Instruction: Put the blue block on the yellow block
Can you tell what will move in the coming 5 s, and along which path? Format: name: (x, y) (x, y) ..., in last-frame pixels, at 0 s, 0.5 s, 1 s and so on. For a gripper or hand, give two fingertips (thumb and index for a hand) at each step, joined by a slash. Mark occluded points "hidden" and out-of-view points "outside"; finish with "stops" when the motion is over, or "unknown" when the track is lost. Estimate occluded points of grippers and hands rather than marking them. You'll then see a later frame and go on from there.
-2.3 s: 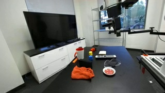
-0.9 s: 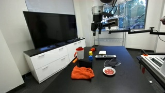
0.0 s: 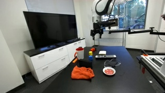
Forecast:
blue block: (91, 58) (91, 58) (91, 58) (91, 58) (91, 58) (91, 58) (91, 58) (91, 58) (90, 57) (90, 50) (92, 46)
human hand: (163, 16)/(162, 19) outside (164, 21)/(164, 25) (164, 22)/(163, 25) (163, 24)/(163, 27) (163, 26)/(162, 29) (162, 26)/(162, 29) (162, 26)/(162, 29) (162, 23)/(163, 26) (162, 20)/(161, 24) (161, 20)/(160, 24)
gripper: (100, 38)/(94, 40) (100, 39)/(94, 40) (95, 45)/(89, 46) (94, 50)/(88, 52) (93, 51)/(88, 53) (93, 54)/(89, 56) (92, 55)/(88, 58) (90, 57)/(88, 58) (90, 57)/(88, 57) (89, 49)/(87, 50) (92, 45)/(91, 46)

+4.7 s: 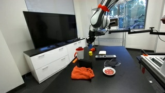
blue block: (90, 46) (93, 47) (93, 49) (92, 49) (90, 49) stops
human hand: (162, 19)/(161, 23) (161, 21)/(160, 25) (160, 22)/(157, 24) (158, 23)/(156, 24) (158, 23)/(155, 24) (158, 22)/(156, 24) (159, 22)/(156, 24) (159, 22)/(157, 24) (160, 22)/(158, 24) stops
gripper: (90, 46)/(88, 46) (93, 47)/(91, 47) (92, 48)/(91, 49) (91, 48)/(90, 49) (91, 49)/(89, 50) stops

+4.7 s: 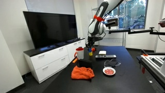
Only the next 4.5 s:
gripper: (90, 50)/(88, 50) (90, 50)/(88, 50) (90, 49)/(89, 50) (91, 49)/(89, 50) (91, 49)/(89, 50) (90, 49)/(89, 50) (90, 49)/(89, 50) (91, 49)/(88, 50) (90, 42)/(85, 44) (96, 34)/(92, 34)

